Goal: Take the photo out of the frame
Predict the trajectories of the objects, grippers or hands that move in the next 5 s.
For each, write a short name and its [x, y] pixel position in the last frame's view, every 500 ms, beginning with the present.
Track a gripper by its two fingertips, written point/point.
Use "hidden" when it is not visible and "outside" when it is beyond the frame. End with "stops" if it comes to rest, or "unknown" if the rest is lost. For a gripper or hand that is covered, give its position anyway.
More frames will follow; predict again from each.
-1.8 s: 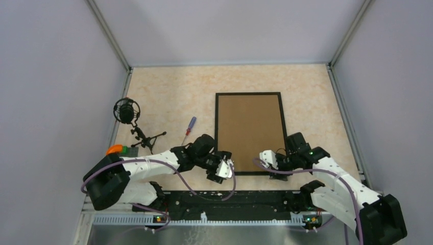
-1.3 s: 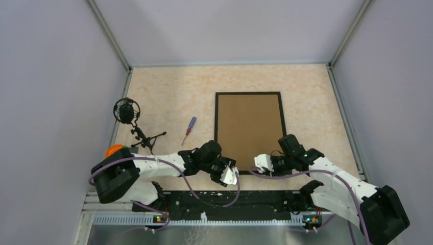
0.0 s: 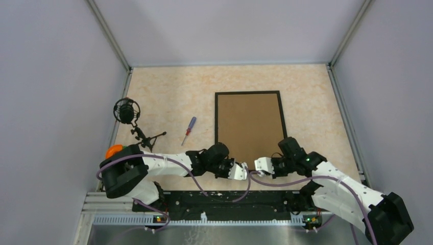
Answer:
black picture frame: [251, 131] [252, 131] [253, 131] [253, 131] [252, 127] [251, 123] [250, 119] [247, 117] [246, 117] [247, 119] [248, 120]
robot's left gripper: [234, 171]/[234, 174] [233, 169]/[232, 173] [248, 149]/[247, 160] [263, 167]/[262, 177] [265, 167]/[264, 173] [265, 158]/[265, 160] [263, 154]/[263, 156] [257, 153]/[257, 153] [254, 153]/[254, 153] [259, 154]/[259, 154] [258, 153]/[259, 156]
robot's right gripper: [268, 170]/[268, 170] [269, 170]/[268, 162] [277, 126]/[284, 120] [293, 124]/[300, 124] [293, 126]/[300, 128] [289, 128]/[298, 132] [288, 128]/[296, 133] [283, 134]/[290, 139] [276, 135]/[280, 143] [268, 131]/[270, 136] [267, 135]/[267, 136]

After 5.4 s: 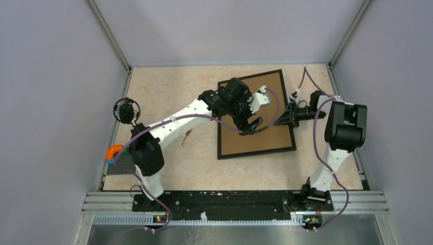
black picture frame: [255, 114] [275, 100] [288, 73] [261, 84] [263, 111] [264, 120] [261, 123] [256, 125] [257, 125] [258, 127] [255, 131]
cat and books photo: hidden hidden hidden hidden [263, 114] [263, 119] [260, 122] [256, 124] [257, 125] [257, 127] [255, 129]
robot's left gripper: [247, 116]/[253, 133] [223, 98]/[234, 110] [206, 91]/[219, 100] [182, 82]/[197, 85] [181, 86]/[196, 88] [183, 93]/[197, 95] [183, 95]/[197, 97] [187, 98]/[199, 101] [201, 126]/[205, 141] [213, 154]/[213, 164] [209, 138]/[212, 147]
robot's right gripper: [275, 125]/[275, 126] [294, 106]/[295, 106] [305, 80]/[307, 79] [286, 101]/[287, 99] [279, 126]/[280, 124] [280, 136]/[281, 135] [272, 149]/[274, 136] [262, 168]/[259, 151] [261, 108]/[268, 97] [269, 102]/[278, 99] [277, 116]/[285, 114]

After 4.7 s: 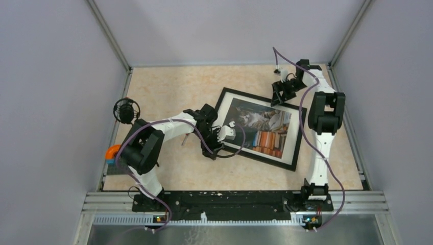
black picture frame: [258, 129] [252, 131] [246, 131] [244, 131] [244, 131] [244, 133] [244, 138] [244, 134] [244, 132] [244, 128] [244, 124]
cat and books photo: [257, 128] [251, 130] [245, 130] [244, 131] [244, 131] [244, 132] [244, 136] [244, 137] [244, 137] [244, 135] [244, 132]
robot's left gripper: [214, 149]/[215, 159] [208, 124]/[213, 132] [212, 116]/[218, 124] [202, 122]/[216, 126] [205, 115]/[219, 120] [209, 125]/[217, 128] [213, 131]/[213, 131] [212, 130]/[214, 130] [212, 125]/[214, 125] [213, 120]/[215, 120] [206, 112]/[221, 118]
robot's right gripper: [272, 107]/[280, 103] [277, 131]/[285, 130] [272, 145]/[280, 146] [271, 127]/[284, 127] [275, 127]/[284, 127] [276, 129]/[280, 129] [278, 136]/[282, 136] [279, 133]/[282, 133] [277, 129]/[281, 129] [277, 124]/[281, 124] [274, 119]/[283, 118]

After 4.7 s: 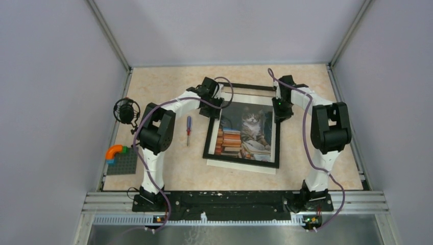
black picture frame: [244, 125] [244, 124] [241, 123] [240, 122] [240, 121] [240, 121] [241, 117] [243, 111] [244, 108] stops
cat and books photo: [244, 133] [244, 132] [243, 131] [242, 130] [242, 129] [242, 129] [242, 127] [243, 123] stops
robot's left gripper: [210, 116]/[219, 119] [206, 107]/[220, 113] [207, 110]/[219, 119] [228, 141]/[226, 159] [233, 152]/[228, 170] [232, 150]/[229, 168] [230, 147]/[228, 163] [230, 142]/[229, 155] [230, 137]/[231, 150] [229, 135]/[228, 149] [237, 157]/[234, 168]
robot's right gripper: [277, 121]/[280, 121] [272, 118]/[281, 117] [269, 114]/[274, 112] [264, 113]/[272, 110] [270, 114]/[280, 113] [273, 118]/[283, 117] [274, 120]/[284, 119] [274, 126]/[283, 125] [275, 131]/[285, 130] [273, 132]/[279, 131] [263, 146]/[265, 145]

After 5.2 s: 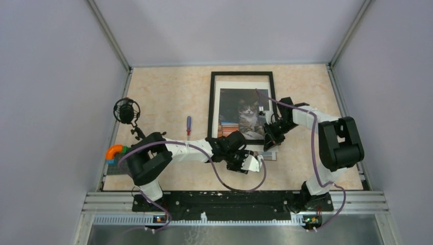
robot's left gripper: [244, 160]/[242, 169] [249, 154]/[249, 159] [249, 152]/[249, 154] [252, 151]/[251, 162] [255, 151]/[254, 159] [253, 149]/[253, 156] [270, 148]/[269, 161] [272, 148]/[273, 159] [271, 149]/[272, 156] [267, 144]/[268, 151] [262, 139]/[264, 153]
robot's right gripper: [264, 150]/[264, 150] [267, 152]/[267, 152] [267, 147]/[268, 146] [268, 144]/[269, 143] [270, 145]/[272, 145] [273, 146]/[274, 145] [284, 144]/[286, 144] [286, 145]/[288, 145] [285, 145]/[287, 145] [284, 145]/[286, 146] [281, 144]/[283, 144]

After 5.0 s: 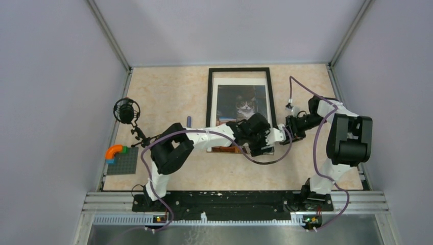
robot's left gripper: [261, 138]/[263, 153] [219, 131]/[227, 139] [207, 152]/[216, 153] [208, 150]/[217, 149] [208, 150]/[218, 149] [212, 150]/[221, 148] [210, 146]/[220, 143] [206, 146]/[216, 144] [206, 145]/[216, 144] [208, 149]/[217, 148] [208, 149]/[218, 148]
robot's right gripper: [281, 143]/[283, 144] [275, 147]/[278, 147] [264, 143]/[266, 143] [246, 143]/[247, 143] [243, 145]/[244, 144] [241, 147]/[242, 147] stops

